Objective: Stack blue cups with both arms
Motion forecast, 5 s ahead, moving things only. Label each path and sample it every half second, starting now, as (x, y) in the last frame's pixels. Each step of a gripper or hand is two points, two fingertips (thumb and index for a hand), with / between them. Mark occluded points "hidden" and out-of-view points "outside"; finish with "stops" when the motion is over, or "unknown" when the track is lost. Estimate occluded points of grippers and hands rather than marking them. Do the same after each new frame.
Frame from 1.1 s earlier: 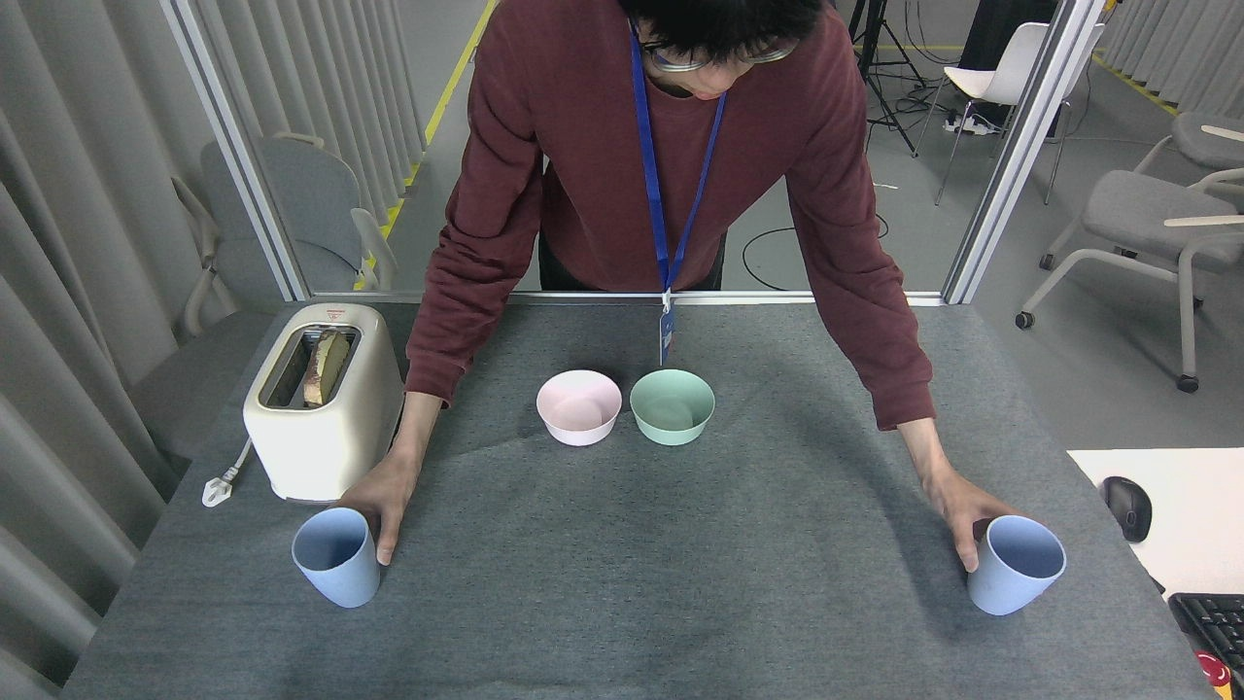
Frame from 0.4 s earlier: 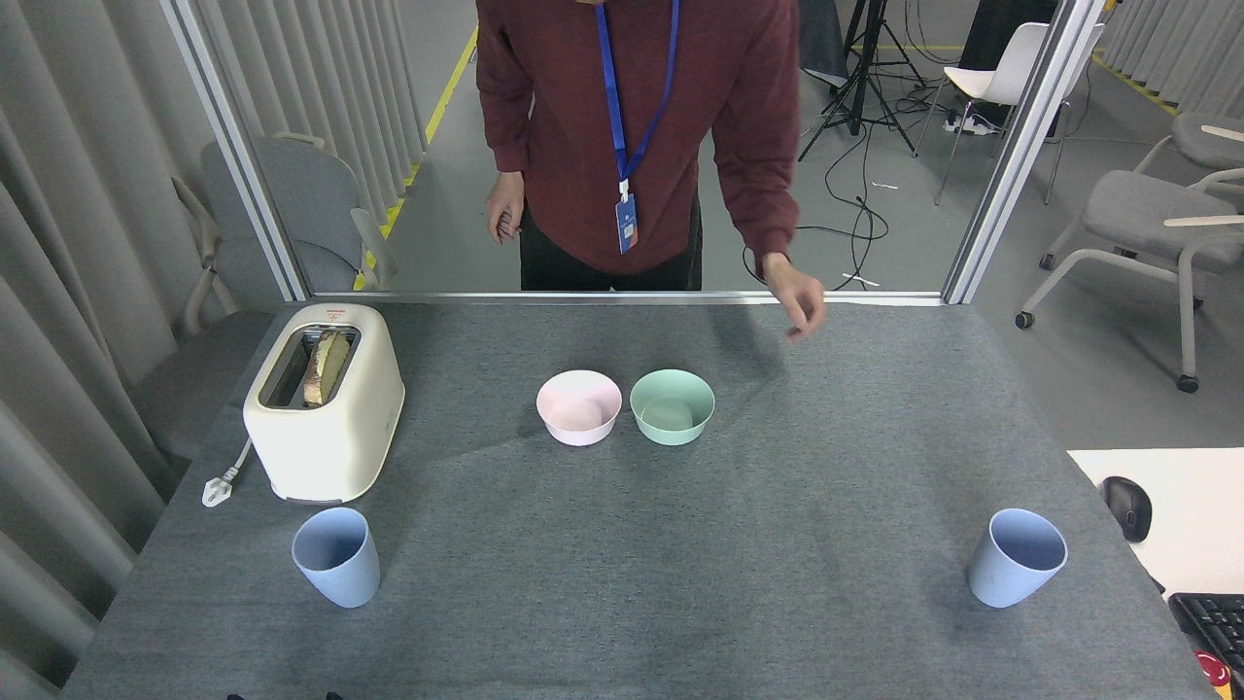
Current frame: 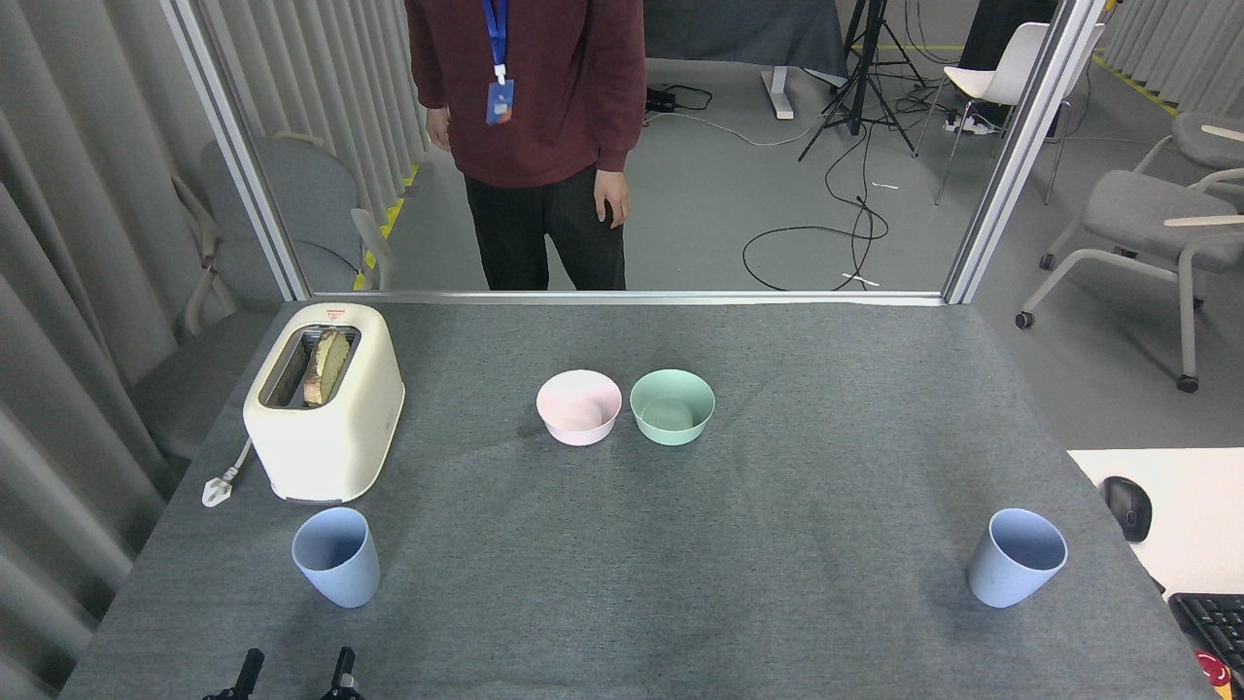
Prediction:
blue cup: (336, 556) (336, 556) (340, 547) (408, 548) (536, 585) (615, 645) (642, 651) stops
hand on the left: (447, 146)/(441, 150) (328, 111)/(314, 119) (151, 141)/(134, 170) (33, 200)/(2, 206) outside outside outside outside outside outside outside
hand on the right: (601, 220)/(612, 227) (514, 189)/(522, 201) (309, 135)/(328, 153) (302, 168)/(321, 164) (273, 188)/(290, 182) (237, 221)/(253, 213) (206, 243)/(229, 242) (173, 274)/(199, 273) (126, 329)/(154, 329) (79, 389)/(111, 387) (52, 434)/(86, 430)
robot's left gripper: (253, 648)/(338, 645) (294, 587)/(372, 589) (306, 544)/(381, 543) (343, 528)/(385, 530) (547, 588)/(587, 617) (601, 618)/(665, 675) (579, 629)/(642, 685) (447, 634)/(513, 679) (284, 585)/(362, 593) stops
robot's right gripper: outside outside outside outside outside outside outside outside (1038, 673)/(943, 653) (1088, 601)/(998, 579) (1072, 552)/(988, 532)

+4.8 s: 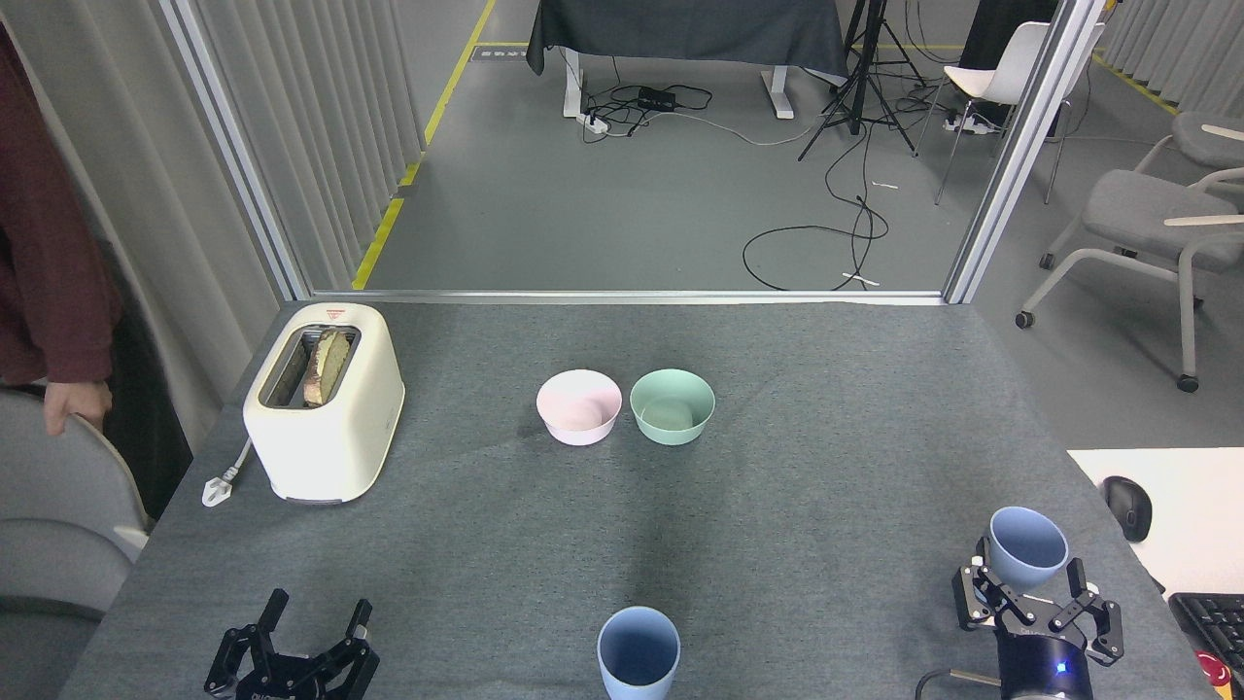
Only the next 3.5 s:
blue cup: (1018, 552) (1012, 547) (918, 528) (778, 542) (685, 587) (642, 610) (642, 625) (638, 633)
robot's right gripper: (1079, 556)/(993, 537) (1037, 539)/(1002, 531) (927, 509)/(899, 512) (754, 515)/(728, 528) (627, 573)/(600, 592) (650, 586)/(624, 604) (695, 572)/(615, 623) (923, 587)/(832, 594)

